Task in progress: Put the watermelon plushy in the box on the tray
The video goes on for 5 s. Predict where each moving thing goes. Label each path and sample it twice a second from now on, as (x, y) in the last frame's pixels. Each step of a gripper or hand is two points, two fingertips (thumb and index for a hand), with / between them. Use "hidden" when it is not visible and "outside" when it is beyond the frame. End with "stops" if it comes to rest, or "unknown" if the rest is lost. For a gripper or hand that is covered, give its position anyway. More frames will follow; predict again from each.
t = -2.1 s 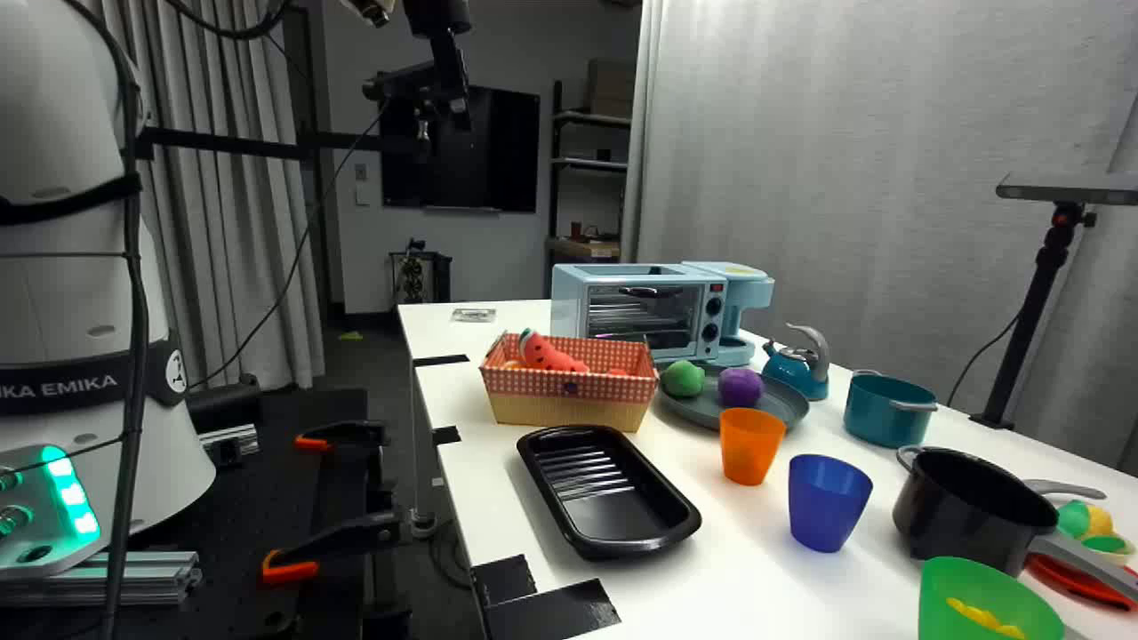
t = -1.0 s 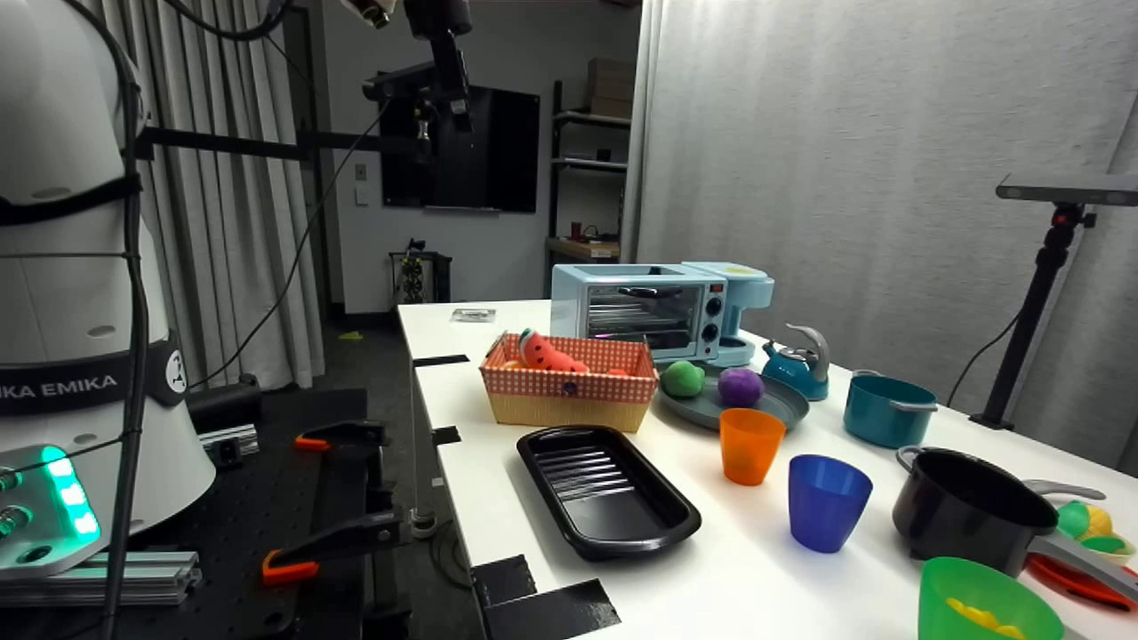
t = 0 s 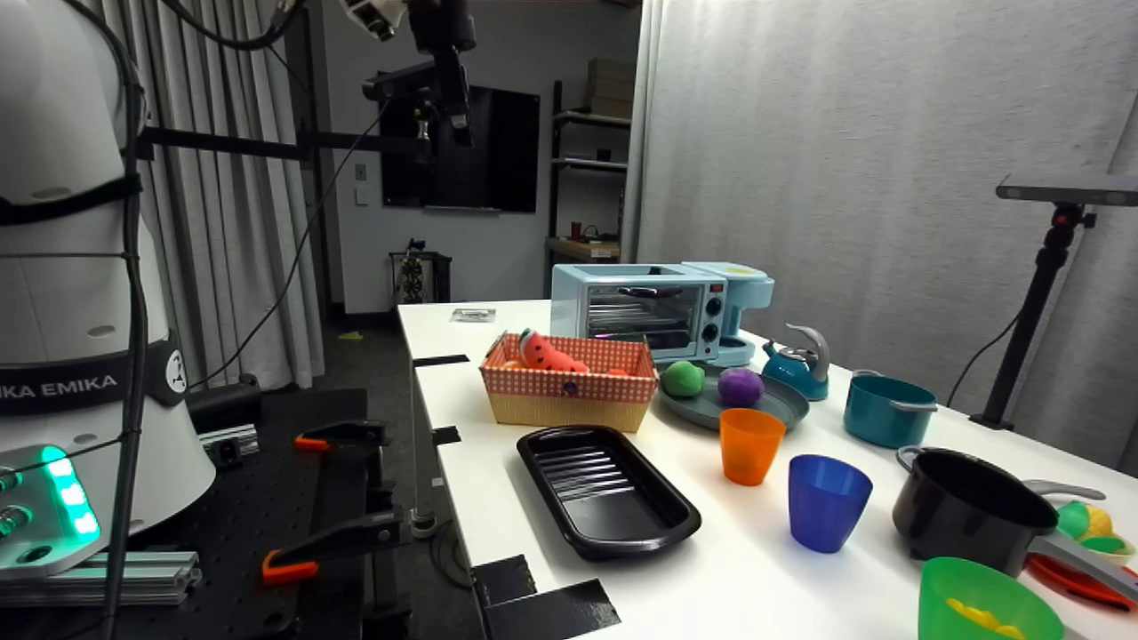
human hand: outside outside outside outside outside outside outside outside (143, 191)/(174, 197) (151, 199)/(188, 206) (158, 207)/(202, 215)
gripper: (467, 146)/(469, 144) (464, 176)/(466, 173) (457, 209)/(451, 204) (464, 241)/(447, 234) (464, 243)/(447, 236) (470, 249)/(450, 244) (499, 267)/(472, 262) (525, 286)/(494, 280) (543, 306)/(510, 299) (547, 325)/(515, 316) (549, 343)/(517, 332)

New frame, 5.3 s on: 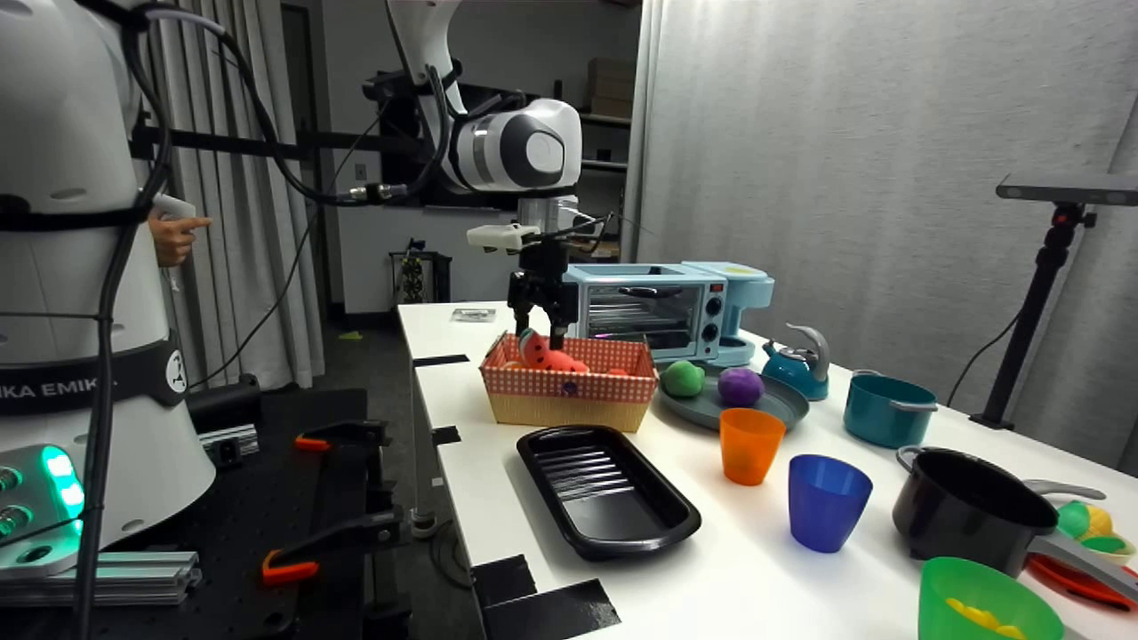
watermelon slice plushy: (551, 359) (551, 359) (551, 359) (558, 352) (584, 321) (614, 300) (634, 307) (636, 326) (616, 347) (599, 367) (587, 416)
human hand: (162, 212)/(210, 220) (158, 220)/(200, 230) (147, 210)/(181, 221) outside outside outside outside outside outside outside outside
gripper: (555, 348)/(523, 336) (554, 361)/(525, 349) (543, 367)/(532, 363) (547, 358)/(543, 356) (573, 325)/(568, 324) (605, 301)/(601, 300) (623, 312)/(618, 311) (625, 333)/(621, 332) (602, 354)/(599, 353) (588, 366)/(586, 365) (590, 366)/(581, 361)

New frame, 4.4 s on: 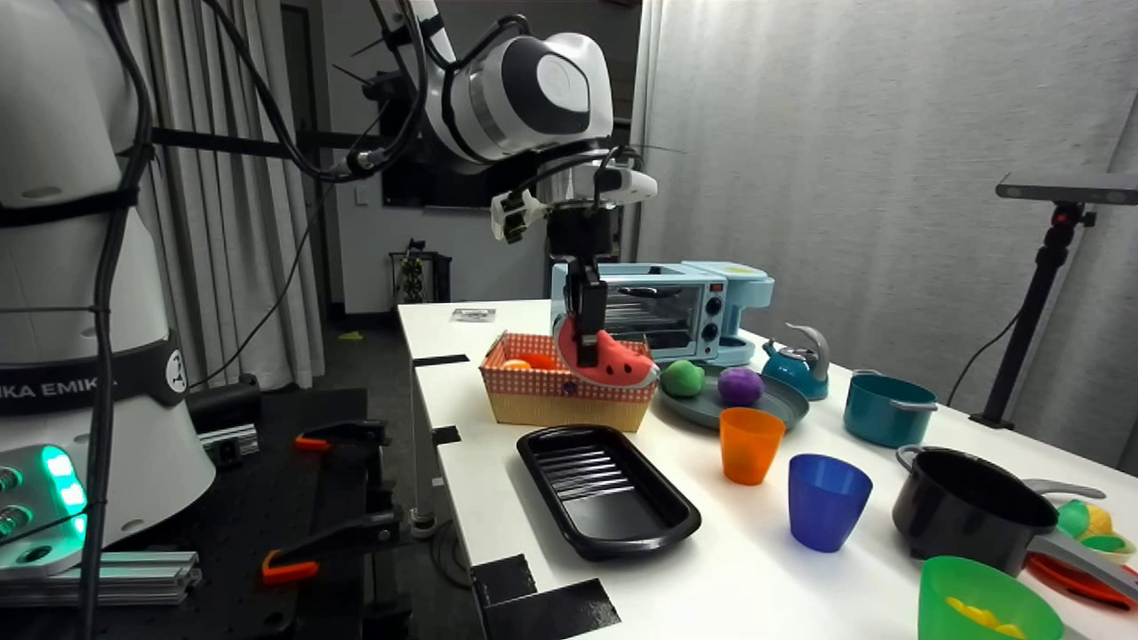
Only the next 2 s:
watermelon slice plushy: (601, 357) (590, 406) (580, 447) stops
gripper: (589, 364)/(587, 363) (589, 367)/(582, 362) (593, 359)/(578, 352) (593, 356)/(577, 349) (588, 338)/(571, 333)

